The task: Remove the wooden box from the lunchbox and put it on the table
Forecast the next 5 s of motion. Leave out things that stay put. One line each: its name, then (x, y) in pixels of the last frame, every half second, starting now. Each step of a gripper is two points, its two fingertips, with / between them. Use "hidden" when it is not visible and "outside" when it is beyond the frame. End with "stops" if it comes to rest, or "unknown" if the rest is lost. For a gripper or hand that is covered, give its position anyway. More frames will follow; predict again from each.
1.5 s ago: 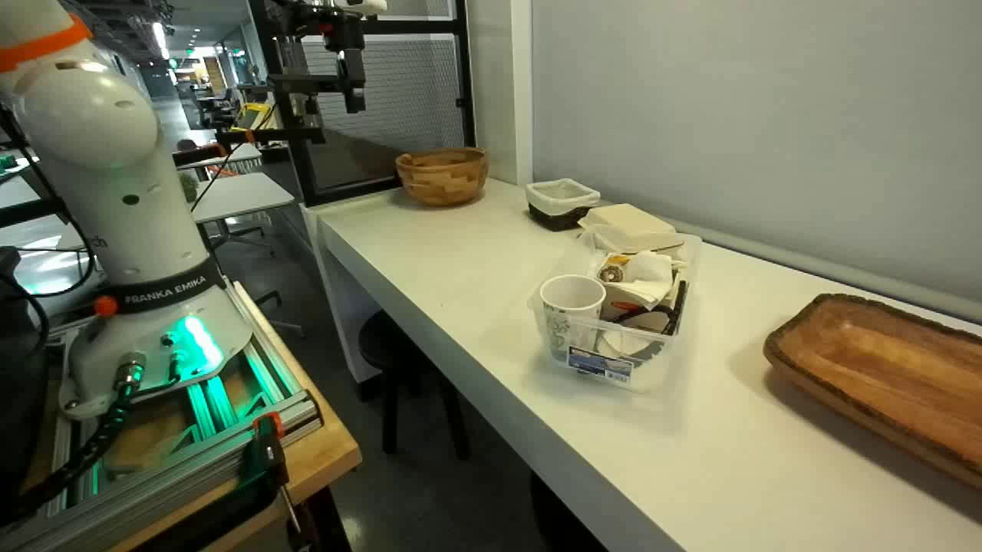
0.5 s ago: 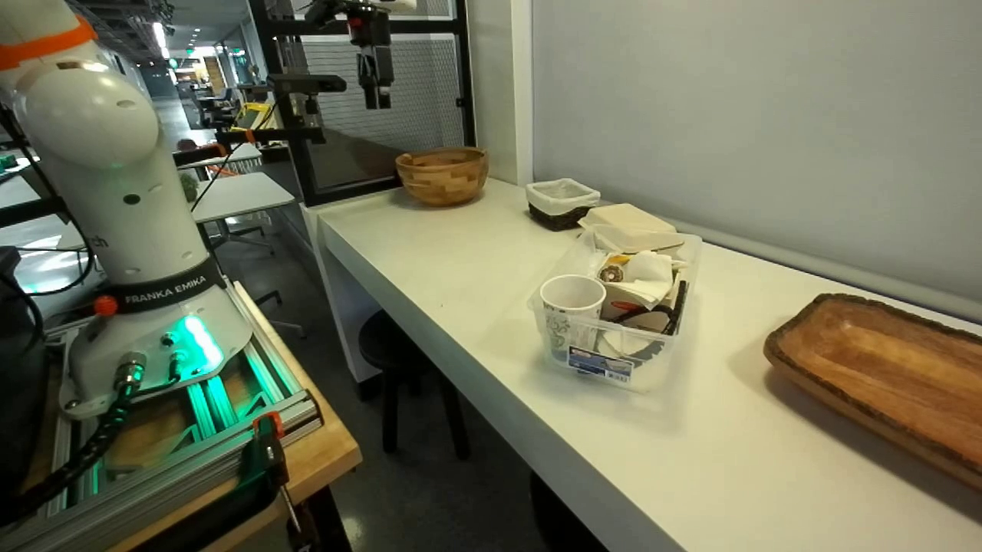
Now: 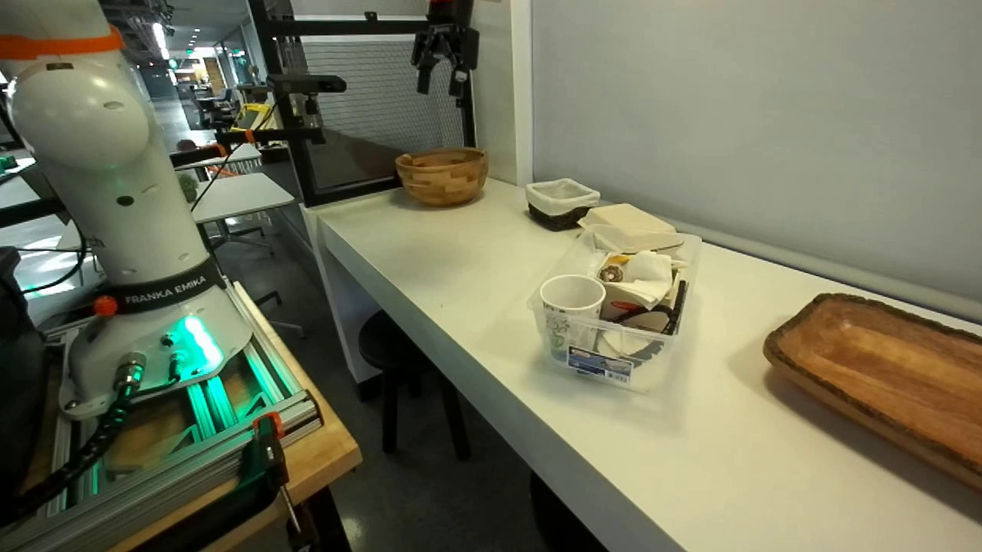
gripper: (455, 96)/(425, 94) (507, 96)/(475, 101) (528, 101)/(489, 104) (592, 146)/(543, 142) (620, 190)/(570, 184) (630, 205)/(580, 199) (637, 252)/(588, 240) (637, 264)/(590, 250) (642, 267)/(594, 255) (640, 277)/(594, 264) (638, 278)/(595, 266)

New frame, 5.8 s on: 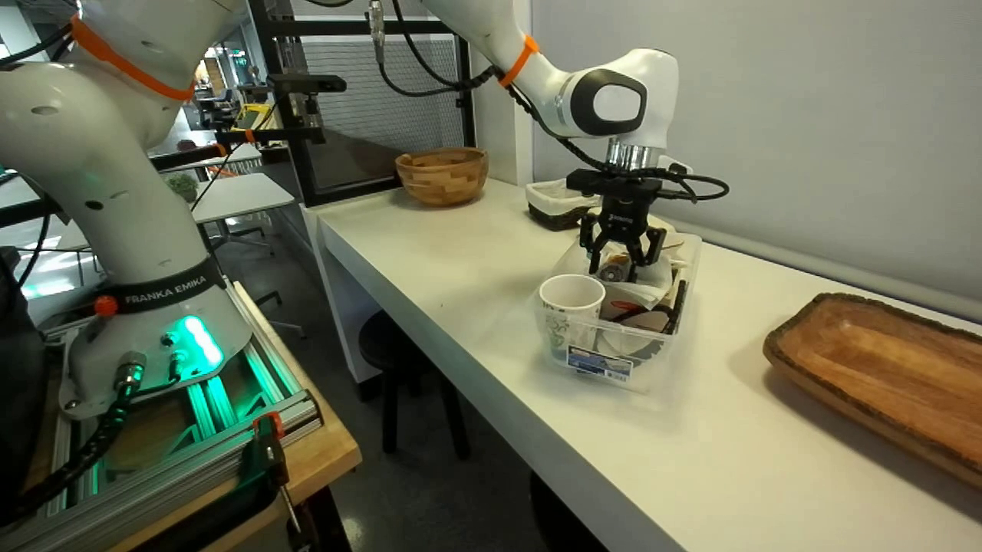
gripper: (630, 285)/(595, 275) (629, 284)/(597, 275) (633, 278)/(598, 269) (626, 264)/(593, 255) (609, 255)/(587, 249) (611, 251)/(591, 246) (611, 252)/(596, 248) (611, 256)/(597, 253) (614, 261)/(601, 258) stops

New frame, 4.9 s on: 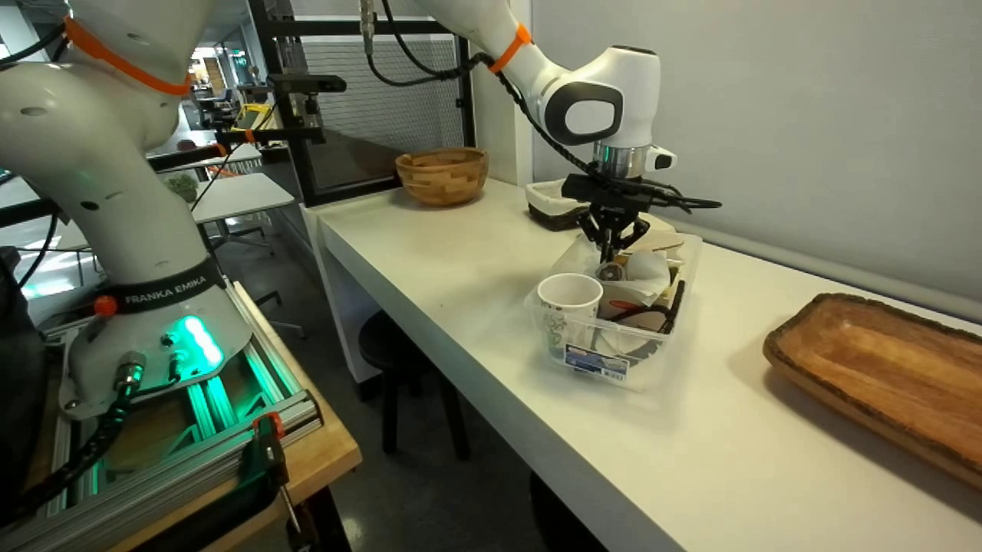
small wooden box with napkins: (632, 290) (634, 280) (632, 250) (598, 235) (564, 220) (543, 209) (541, 203) (510, 196) (482, 207) (474, 223) (473, 227)
clear plastic lunchbox: (615, 305) (615, 302) (615, 296) (617, 293) (619, 290) stops
clear plastic wrapper: (572, 267) (575, 260) (574, 248) (541, 237) (507, 227) (486, 218) (486, 213) (454, 206) (433, 221) (426, 237) (425, 241)
gripper: (609, 264)/(605, 263) (610, 253)/(607, 252) (607, 221)/(604, 221) (595, 181)/(592, 181) (530, 195)/(527, 195) (508, 200)/(505, 201) (508, 198)/(505, 199) (477, 183)/(474, 184) (446, 203)/(444, 204) (444, 224)/(442, 225) (458, 203)/(448, 211)

